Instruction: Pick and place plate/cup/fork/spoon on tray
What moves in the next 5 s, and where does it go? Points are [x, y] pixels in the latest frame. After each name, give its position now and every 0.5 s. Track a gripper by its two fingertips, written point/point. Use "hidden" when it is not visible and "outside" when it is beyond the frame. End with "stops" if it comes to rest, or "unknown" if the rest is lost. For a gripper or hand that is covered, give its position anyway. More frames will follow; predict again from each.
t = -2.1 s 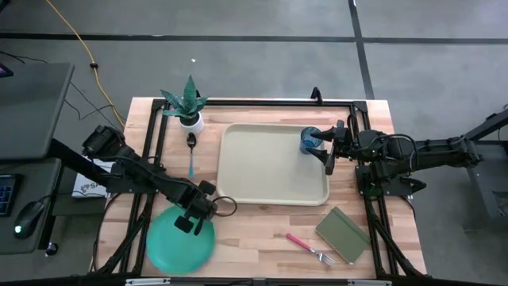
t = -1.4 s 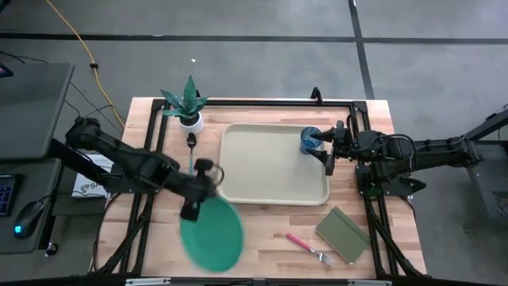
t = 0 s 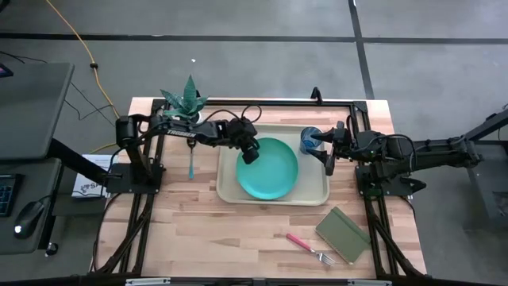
robot's left gripper: [253, 142]/[253, 142] [254, 142]/[254, 143] [253, 140]/[254, 142] [254, 137]/[257, 144] [253, 120]/[257, 129] [227, 124]/[228, 136] [215, 135]/[216, 146] [215, 138]/[216, 149] [215, 139]/[216, 151] stops

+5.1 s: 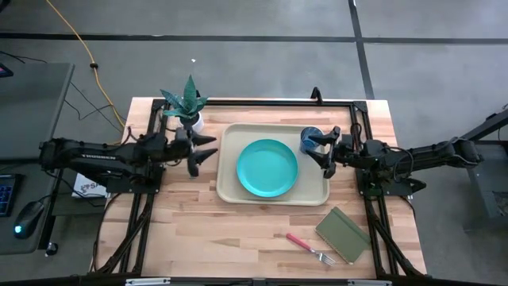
spoon with blue handle: [191, 155] [191, 155] [191, 155] [191, 155] [191, 155] [197, 154] [217, 150] [228, 153] stops
robot's left gripper: [216, 139]/[218, 148] [191, 137]/[199, 141] [184, 143]/[193, 145] [187, 150]/[196, 152] [192, 153]/[195, 153] [198, 153]/[199, 153] [223, 147]/[223, 147] [232, 150]/[232, 150] stops

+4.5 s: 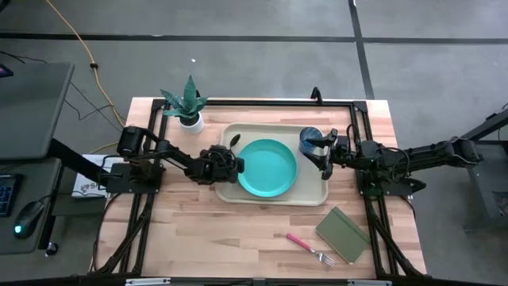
robot's left gripper: [231, 151]/[231, 151] [231, 151]/[231, 151] [230, 151]/[233, 152] [229, 146]/[234, 148] [234, 138]/[237, 140] [238, 133]/[238, 133] [243, 138]/[243, 138] [239, 137]/[239, 137] [245, 126]/[245, 126] [240, 162]/[240, 162] [222, 164]/[222, 164]

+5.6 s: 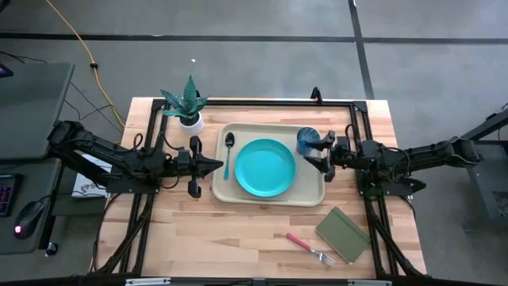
fork with pink handle: [310, 249] [310, 249] [310, 249] [310, 249] [310, 250] [306, 241] [296, 217] [283, 199] [265, 202] [257, 204] [259, 201]
robot's left gripper: [223, 164]/[223, 164] [223, 164]/[223, 164] [223, 164]/[223, 164] [223, 164]/[223, 164] [223, 164]/[223, 164] [223, 164]/[223, 164] [224, 166]/[224, 166] [234, 178]/[234, 185] [240, 201]/[239, 207] [240, 206]/[239, 213] [241, 205]/[241, 210]
robot's right gripper: [304, 156]/[304, 144] [297, 200]/[298, 187] [305, 246]/[311, 233] [310, 256]/[316, 243] [309, 252]/[312, 245] [310, 247]/[310, 246] [313, 224]/[313, 224] [283, 198]/[283, 198] [261, 203]/[261, 203] [257, 202]/[257, 202] [256, 199]/[255, 198]

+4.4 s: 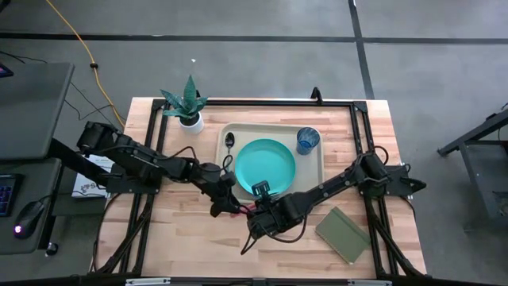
teal plate: [265, 168] [265, 168] [265, 168] [265, 168] [265, 168] [265, 168] [265, 168] [265, 168] [269, 168] [274, 169] [275, 169]
fork with pink handle: [256, 204] [259, 202] [261, 199] [253, 184] [245, 168] [235, 151] [231, 144] [232, 144] [231, 144] [230, 144] [235, 144]
robot's left gripper: [240, 206]/[239, 213] [240, 205]/[241, 210] [242, 206]/[242, 206] [241, 201]/[241, 202] [234, 182]/[234, 182] [226, 161]/[226, 162] [226, 156]/[226, 156] [226, 157]/[226, 157] [226, 157]/[226, 157] [226, 157]/[226, 157] [228, 150]/[228, 150]
robot's right gripper: [257, 204]/[257, 203] [255, 198]/[255, 198] [256, 199]/[256, 198] [258, 201]/[258, 194] [275, 188]/[277, 172] [284, 191]/[289, 176] [284, 167]/[285, 166] [291, 169]/[291, 169] [297, 169]/[297, 169] [300, 167]/[300, 167] [270, 171]/[271, 168]

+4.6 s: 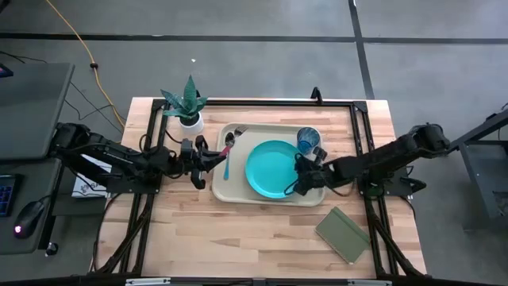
fork with pink handle: [230, 144] [236, 145] [242, 145] [247, 146] [247, 146] [252, 157] [258, 171] [253, 185] [251, 187] stops
robot's left gripper: [226, 156]/[226, 156] [230, 152]/[230, 152] [236, 157]/[236, 157] [241, 161]/[241, 161] [241, 161]/[241, 161] [239, 157]/[240, 162] [241, 160]/[241, 169] [246, 165]/[246, 175] [254, 168]/[255, 179] [256, 166]/[257, 176] [256, 169]/[257, 170]
robot's right gripper: [297, 167]/[297, 167] [266, 167]/[267, 162] [253, 147]/[259, 133] [251, 138]/[257, 126] [255, 130]/[256, 129] [266, 126]/[266, 126] [269, 153]/[269, 153] [256, 170]/[256, 170] [253, 171]/[253, 171] stops

